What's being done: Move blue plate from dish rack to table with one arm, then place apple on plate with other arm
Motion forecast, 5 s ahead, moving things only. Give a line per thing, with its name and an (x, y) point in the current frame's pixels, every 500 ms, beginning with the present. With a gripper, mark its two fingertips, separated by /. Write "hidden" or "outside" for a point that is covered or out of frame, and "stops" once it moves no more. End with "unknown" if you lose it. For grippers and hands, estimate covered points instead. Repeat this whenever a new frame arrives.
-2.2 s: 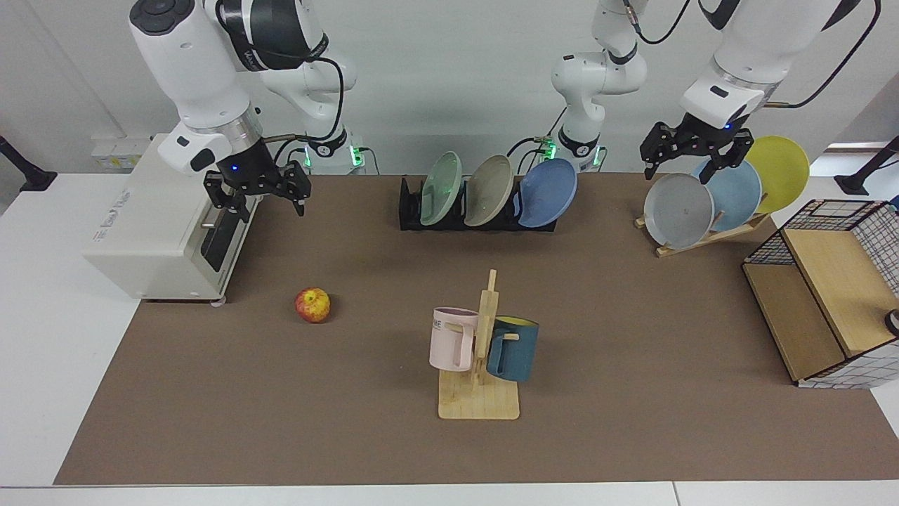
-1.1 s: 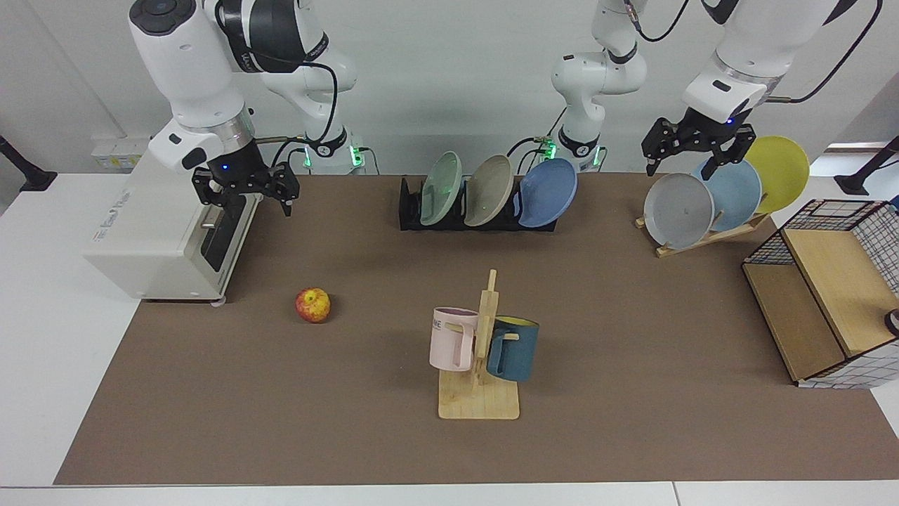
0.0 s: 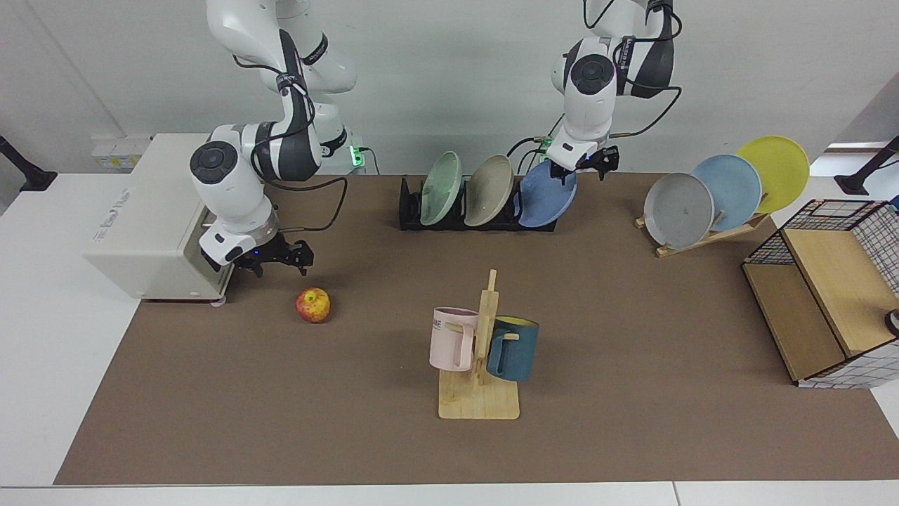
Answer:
blue plate: (545, 193) (545, 193) (545, 193) (545, 193) (545, 193) (545, 193) (547, 189) (552, 176) (578, 170) (593, 203) (583, 225)
robot's left gripper: (563, 184)/(598, 180) (563, 186)/(591, 183) (563, 186)/(589, 183) (566, 186)/(587, 184) (570, 186)/(579, 185) (573, 184)/(576, 184) (575, 177)/(578, 176) (586, 149)/(589, 148) (625, 158)/(628, 158) (638, 194)/(641, 194) (621, 225)/(624, 225)
robot's right gripper: (264, 277)/(304, 275) (266, 284)/(307, 282) (282, 288)/(322, 287) (295, 297)/(334, 296) (293, 302)/(332, 300) (295, 307)/(334, 305) (294, 310)/(334, 309) (294, 311)/(333, 310) (298, 313)/(328, 312) (298, 313)/(327, 312) (291, 307)/(323, 306)

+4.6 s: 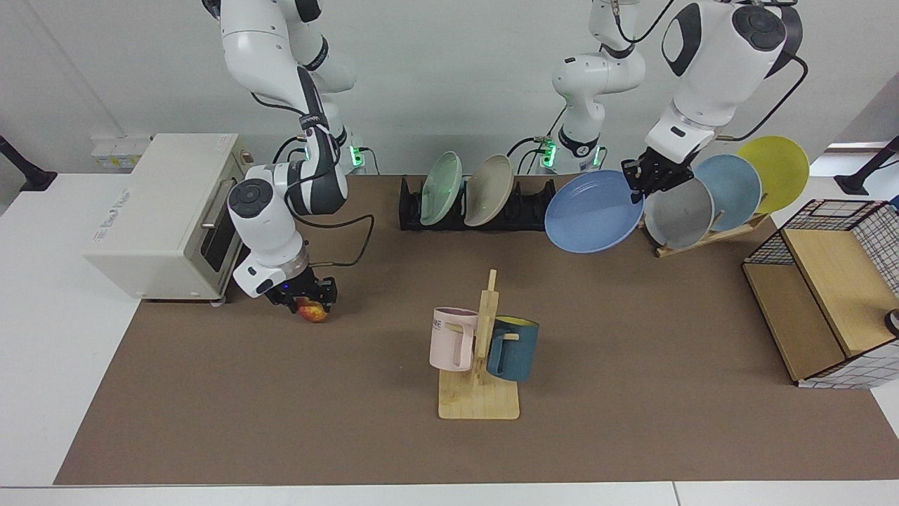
blue plate: (594, 211) (580, 229) (549, 250) (517, 267) (496, 276) (483, 278) stops
red-yellow apple: (313, 305) (307, 299) (305, 281) (307, 258) (318, 249) (335, 244) (353, 242) (397, 243) (444, 248) (467, 263) (474, 274)
robot's left gripper: (635, 199)/(639, 199) (613, 231)/(616, 232) (566, 254)/(568, 254) (553, 265)/(555, 266) (526, 279)/(528, 280) (508, 278)/(518, 281) (500, 271)/(531, 282) (549, 235)/(591, 245) (623, 208)/(671, 216) (637, 198)/(685, 205) (648, 187)/(697, 194)
robot's right gripper: (298, 312)/(327, 311) (290, 303)/(322, 302) (282, 273)/(318, 271) (280, 262)/(317, 259) (303, 253)/(340, 249) (322, 248)/(358, 245) (337, 247)/(374, 243) (376, 249)/(411, 246) (430, 253)/(462, 251) (461, 267)/(492, 265) (458, 280)/(487, 279)

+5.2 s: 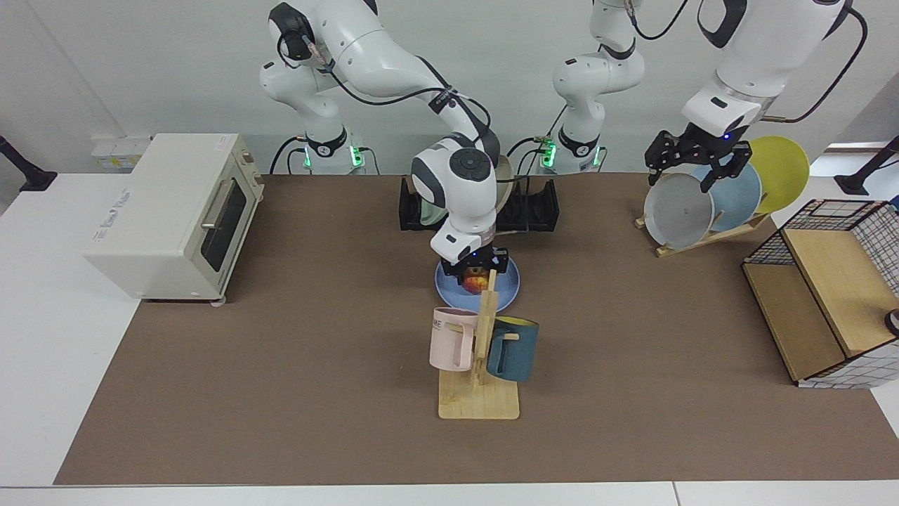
robot's right gripper: (463, 283)/(492, 282) (463, 281)/(496, 279) (458, 284)/(496, 280) (408, 272)/(452, 269) (273, 236)/(325, 232) (240, 206)/(292, 202) (248, 200)/(298, 195) (277, 192)/(327, 185) (254, 192)/(304, 187) (245, 192)/(295, 189) (246, 192)/(296, 189)

